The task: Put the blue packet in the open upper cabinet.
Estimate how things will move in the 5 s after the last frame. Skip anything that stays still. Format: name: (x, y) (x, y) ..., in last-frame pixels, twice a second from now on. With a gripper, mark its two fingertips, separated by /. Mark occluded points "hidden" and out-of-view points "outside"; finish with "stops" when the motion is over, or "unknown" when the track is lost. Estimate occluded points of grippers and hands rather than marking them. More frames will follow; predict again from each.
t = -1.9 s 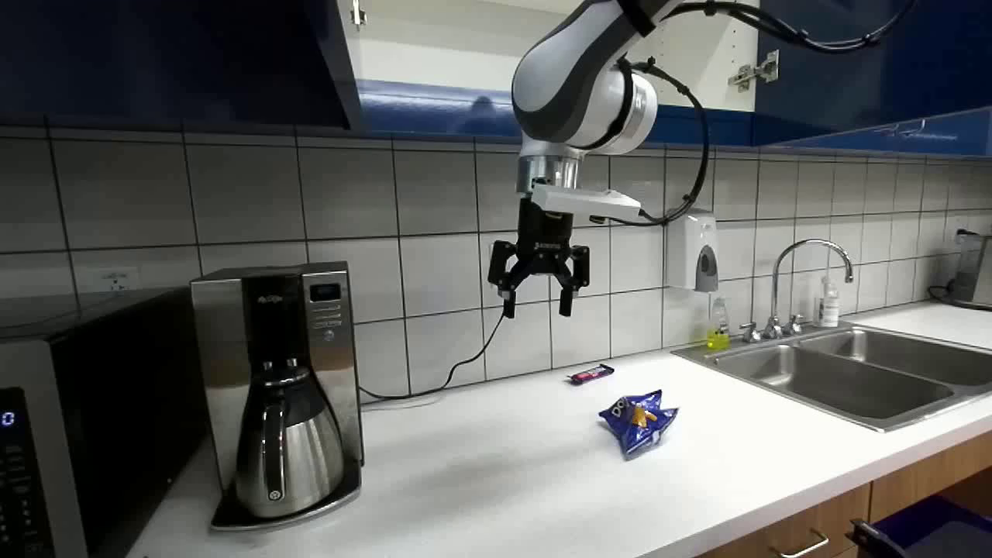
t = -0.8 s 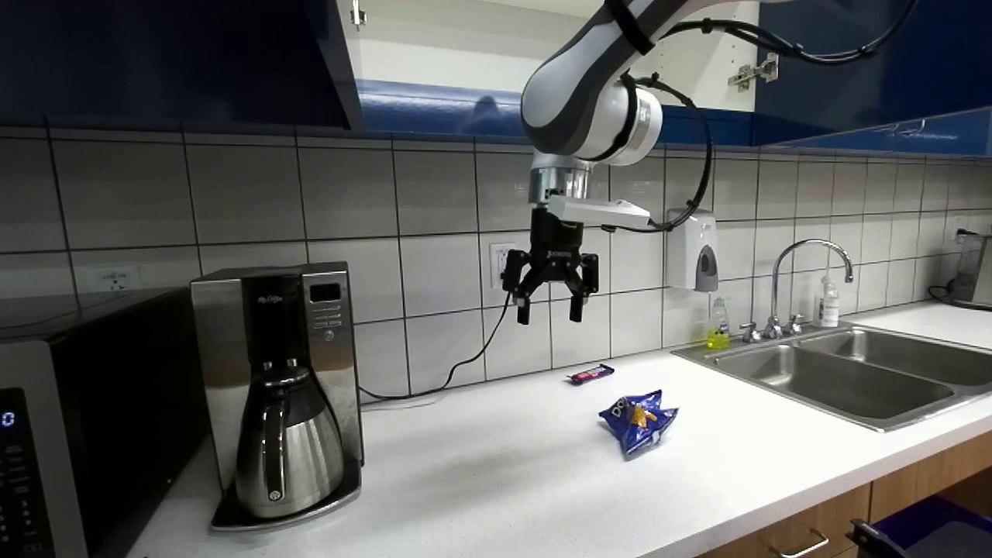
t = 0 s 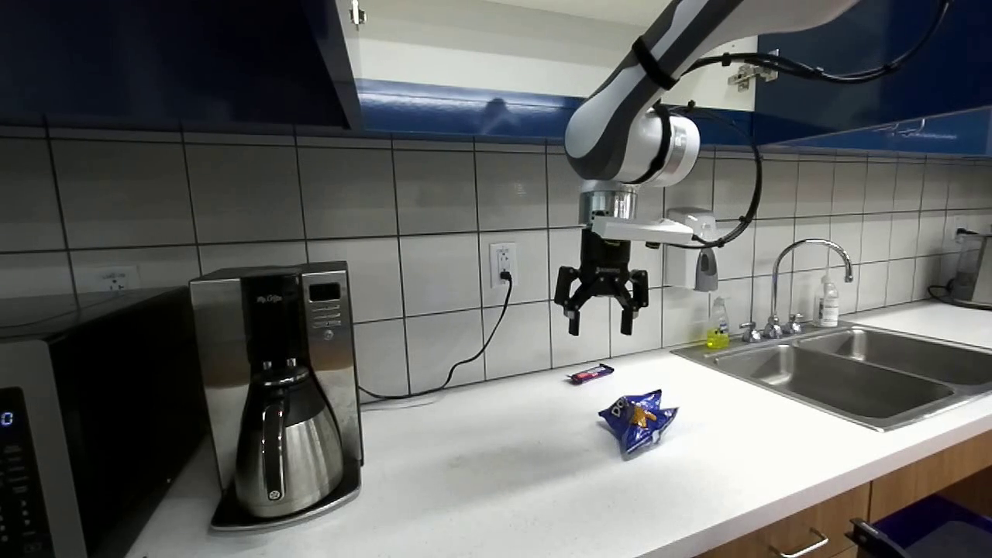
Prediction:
gripper: (623, 334)/(577, 336) (653, 341)/(606, 340) (655, 359)/(609, 358) (649, 371)/(604, 371) (655, 388)/(609, 389) (654, 396)/(610, 399) (650, 402)/(606, 407) (648, 407)/(604, 412) (645, 409)/(602, 414) (635, 416)/(610, 419) (618, 415)/(617, 415)

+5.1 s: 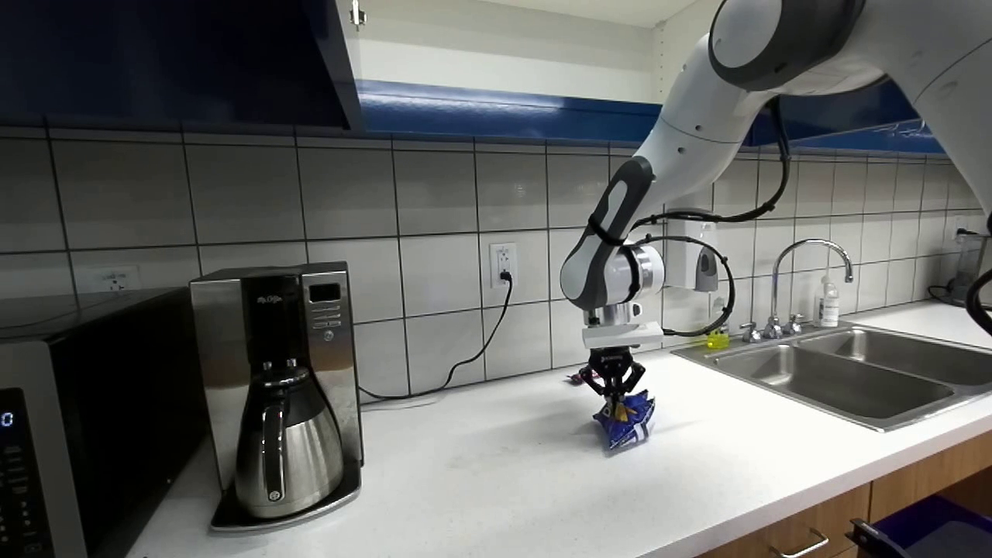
blue chip packet: (625, 418) (618, 412) (610, 402) (603, 396) (612, 391) (615, 348) (611, 280) (605, 199) (606, 135) (599, 84) (587, 49)
gripper: (617, 414)/(616, 414) (611, 409)/(611, 409) (593, 390)/(593, 390) (591, 389)/(590, 389) (606, 385)/(606, 385) (610, 347)/(610, 347) (605, 277)/(605, 277) (599, 191)/(598, 191) (598, 123)/(597, 123) (592, 74)/(592, 74) (580, 34)/(580, 34)

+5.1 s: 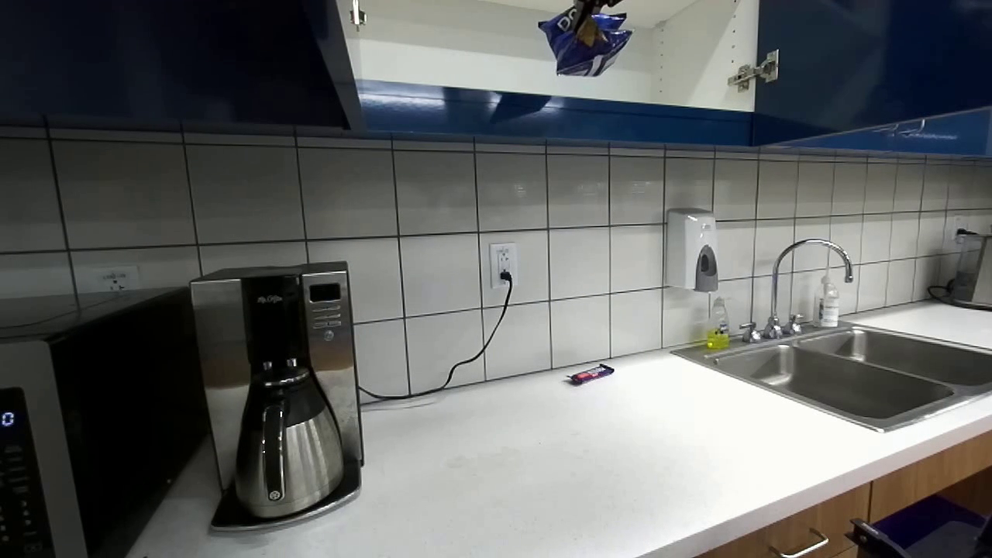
blue chip packet: (584, 40) (574, 35) (561, 42) (554, 58) (547, 73) (542, 85) stops
gripper: (577, 29)/(577, 29) (567, 22)/(566, 22) (555, 30)/(554, 30) (544, 47)/(544, 47) (538, 67)/(538, 67) (533, 78)/(533, 78) (540, 82)/(524, 78) (553, 77)/(515, 65) (556, 64)/(516, 51) (565, 51)/(522, 39) (579, 42)/(534, 35)

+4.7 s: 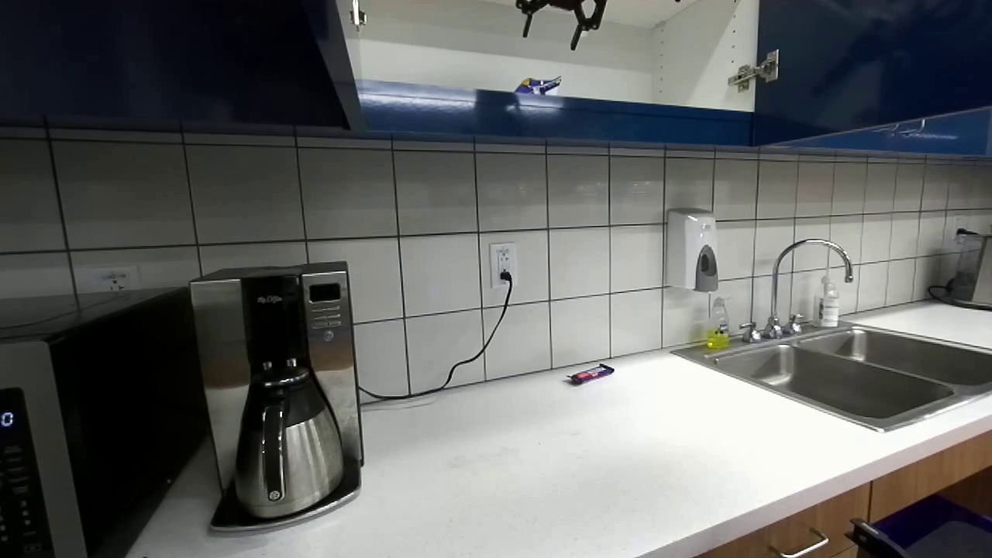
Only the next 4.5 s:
gripper: (571, 46)/(527, 36) (586, 42)/(541, 35) (600, 53)/(559, 47) (610, 93)/(570, 85) (624, 145)/(584, 137) (643, 197)/(603, 192) (657, 244)/(616, 243) (659, 284)/(618, 285) (652, 307)/(611, 310) (648, 322)/(607, 326)

